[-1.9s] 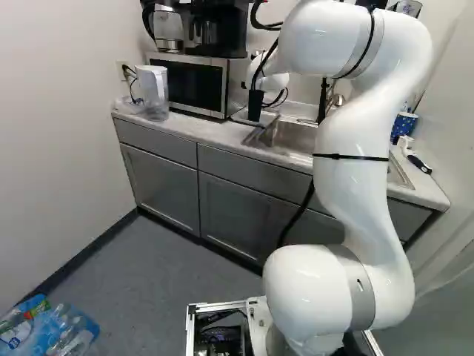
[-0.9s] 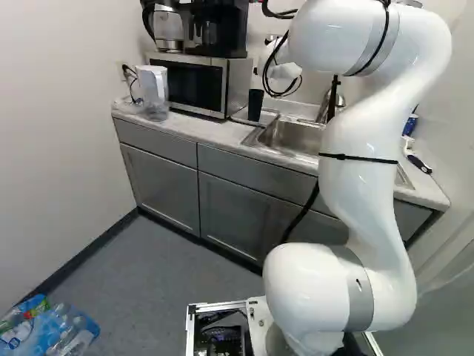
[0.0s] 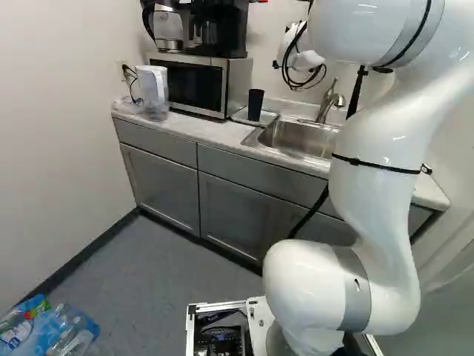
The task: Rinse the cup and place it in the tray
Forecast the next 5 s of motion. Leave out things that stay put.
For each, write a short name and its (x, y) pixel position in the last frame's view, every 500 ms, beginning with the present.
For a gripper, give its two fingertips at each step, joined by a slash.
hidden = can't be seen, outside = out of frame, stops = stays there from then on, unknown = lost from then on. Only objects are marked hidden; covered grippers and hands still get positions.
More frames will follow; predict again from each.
black gripper with orange fingertips: (278, 70)/(309, 74) (289, 67)/(320, 72) (299, 66)/(330, 70) (306, 67)/(337, 71) (308, 68)/(338, 73) (308, 71)/(338, 75) (307, 74)/(338, 78) (306, 77)/(337, 81) stops

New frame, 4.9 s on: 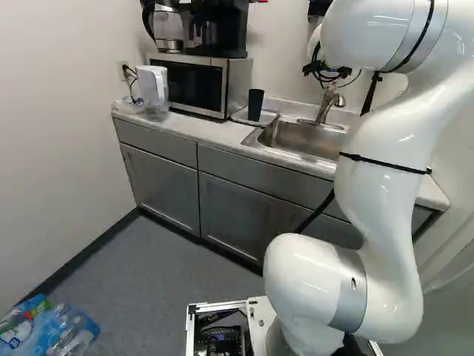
black gripper with orange fingertips: (306, 79)/(338, 83) (302, 79)/(336, 83) (299, 82)/(334, 86) (297, 91)/(334, 94) (297, 100)/(336, 103) (302, 111)/(340, 114) (306, 115)/(344, 119) stops

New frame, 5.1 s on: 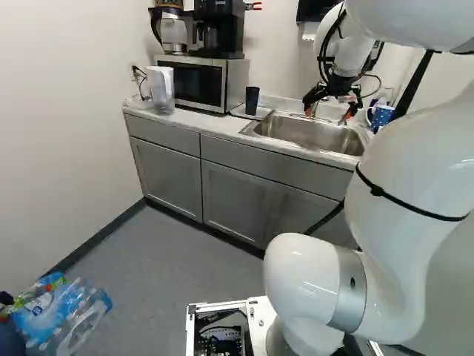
black gripper with orange fingertips: (307, 115)/(345, 119) (307, 115)/(345, 119) (307, 115)/(345, 119) (307, 115)/(345, 119) (305, 116)/(344, 120) (300, 118)/(338, 122) (291, 123)/(328, 128) (278, 131)/(315, 139) (265, 142)/(301, 155) (256, 152)/(291, 175) (249, 160)/(285, 192)

